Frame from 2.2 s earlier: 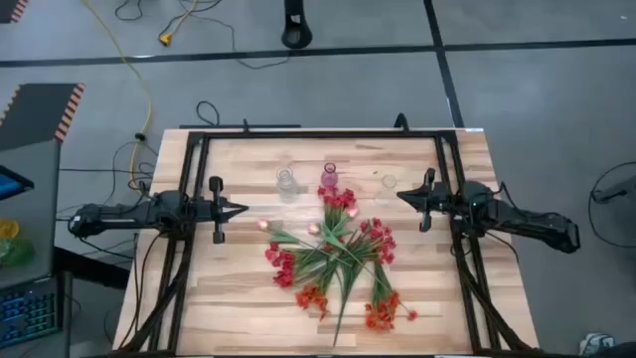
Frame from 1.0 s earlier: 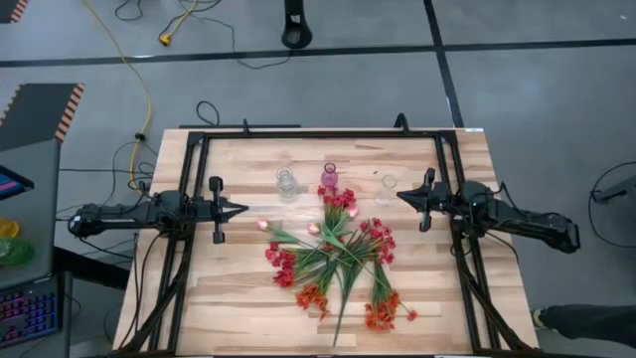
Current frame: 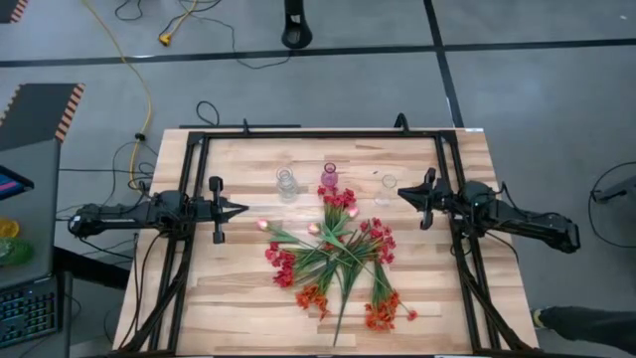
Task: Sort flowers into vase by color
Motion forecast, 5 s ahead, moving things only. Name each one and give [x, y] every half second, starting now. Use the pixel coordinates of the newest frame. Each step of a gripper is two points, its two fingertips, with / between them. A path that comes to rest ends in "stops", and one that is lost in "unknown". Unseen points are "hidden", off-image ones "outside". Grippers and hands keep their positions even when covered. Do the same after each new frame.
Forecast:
pale pink rose: [333, 241] [333, 241] [333, 241] [333, 241] [333, 241] [333, 241] [333, 241] [333, 241] [331, 243] [319, 221] [314, 177]
robot's right gripper: [398, 193]/[399, 189] [409, 191]/[409, 176] [388, 206]/[387, 189] [358, 231]/[358, 213] [342, 245]/[347, 230] [340, 255]/[345, 240] [341, 257]/[346, 242] [339, 253]/[342, 244] [339, 249]/[341, 243] [331, 234]/[332, 232] [310, 180]/[310, 177]

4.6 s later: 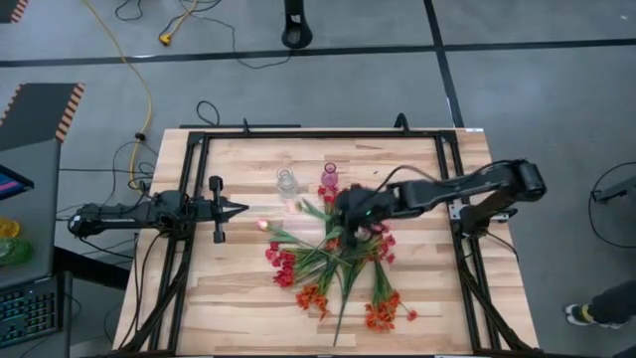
pale pink rose: [316, 215] [313, 167] [320, 141] [324, 135] [322, 134] [321, 133] [320, 132] [315, 141] [308, 153] stops
robot's right gripper: [328, 222]/[329, 220] [310, 171]/[310, 168] [328, 145]/[328, 143] [326, 140]/[326, 138] [323, 141]/[324, 139] [322, 143]/[323, 139] [321, 143]/[323, 138] [325, 145]/[329, 133] [337, 167]/[339, 151] [329, 215]/[329, 198] [301, 241]/[302, 226]

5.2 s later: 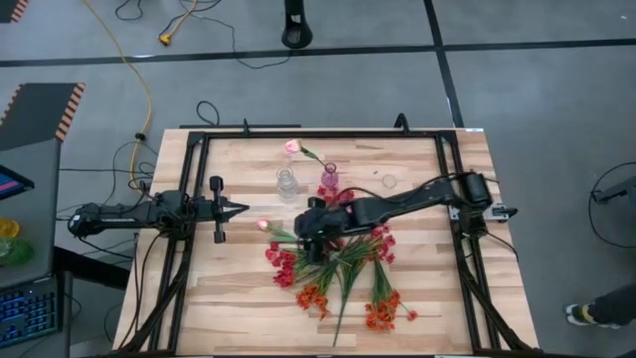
pink tulip: [286, 237] [286, 237] [286, 237] [287, 236] [286, 234] [281, 229] [293, 215] [315, 190] [337, 146] [335, 134] [326, 130]
robot's right gripper: [296, 245]/[297, 230] [292, 243]/[293, 229] [295, 247]/[296, 233] [296, 244]/[297, 234] [298, 242]/[299, 238] [295, 234]/[295, 233] [305, 226]/[305, 224] [328, 194]/[328, 192] [335, 154]/[336, 152] [321, 141]/[321, 140] [320, 137]/[321, 135]

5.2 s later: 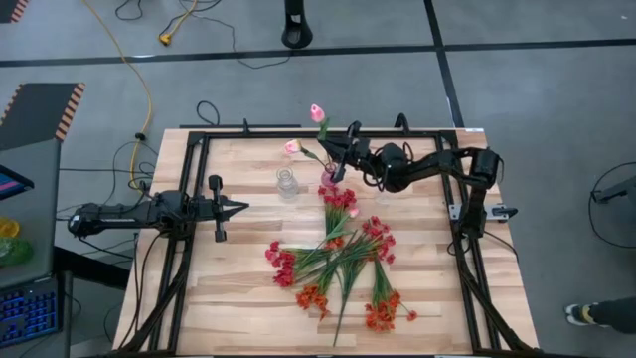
pink tulip: [322, 128] [321, 127] [322, 125] [322, 133] [321, 145] stops
robot's left gripper: [249, 206]/[249, 206] [249, 206]/[249, 206] [249, 206]/[249, 206] [249, 206]/[249, 206] [249, 206]/[249, 206] [249, 207]/[249, 207] [242, 203]/[242, 203] [268, 209]/[268, 209] [318, 218]/[318, 225] [352, 234]/[352, 246] [358, 249]/[359, 260]
robot's right gripper: [318, 139]/[319, 137] [317, 141]/[318, 138] [318, 138]/[320, 135] [316, 142]/[320, 134] [315, 147]/[320, 135] [340, 154]/[345, 141] [353, 174]/[355, 159] [351, 189]/[352, 174] [367, 207]/[366, 192] [376, 218]/[375, 204] [379, 227]/[376, 212]

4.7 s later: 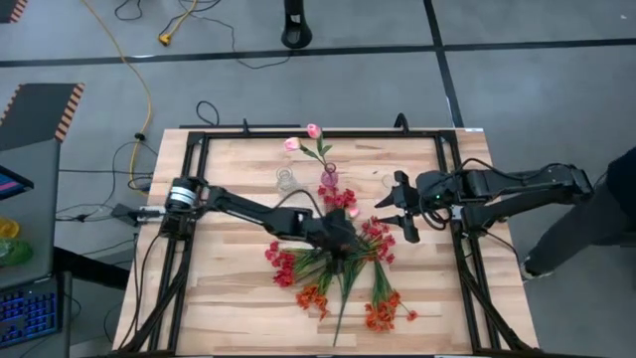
red flower bunch: [366, 246] [366, 246] [366, 246] [366, 246] [367, 247] [368, 250] [373, 246] [371, 225] [359, 208] [335, 191] [311, 170]
orange flower bunch: [383, 300] [383, 300] [383, 300] [383, 300] [383, 300] [383, 304] [384, 303] [379, 278] [375, 271] stops
robot's left gripper: [357, 243]/[357, 255] [355, 244]/[356, 255] [351, 246]/[353, 257] [350, 250]/[353, 260] [355, 250]/[357, 259] [353, 255]/[353, 257] [357, 248]/[358, 248] [351, 228]/[351, 228] [340, 213]/[340, 213] [316, 206]/[316, 206] [291, 193]/[291, 193]
robot's right gripper: [377, 222]/[375, 208] [380, 229]/[377, 214] [380, 230]/[377, 215] [380, 230]/[377, 215] [380, 229]/[377, 214] [380, 229]/[377, 214] [382, 222]/[380, 208] [394, 204]/[393, 190] [392, 205]/[391, 191] [388, 208]/[387, 194] [387, 208]/[385, 195]

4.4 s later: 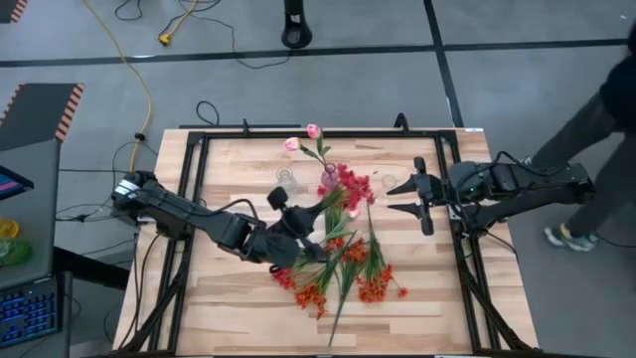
red flower bunch: [340, 195] [316, 174] [291, 153] [267, 132] [277, 132] [282, 132] [287, 135] [293, 145] [290, 156] [275, 168] [265, 171]
robot's left gripper: [321, 205]/[321, 205] [301, 200]/[301, 200] [275, 163]/[275, 163] [271, 143]/[271, 143] [279, 142]/[279, 142] [283, 142]/[283, 143] [283, 143]/[284, 144] [280, 139]/[285, 147] [269, 133]/[276, 145] [253, 138]/[259, 150] [247, 137]/[254, 148]
robot's right gripper: [388, 207]/[387, 194] [387, 208]/[385, 195] [386, 208]/[385, 194] [386, 208]/[385, 194] [386, 208]/[385, 194] [386, 208]/[385, 194] [386, 208]/[385, 194] [386, 208]/[385, 194] [386, 208]/[385, 194] [375, 225]/[372, 211] [371, 232]/[367, 219]

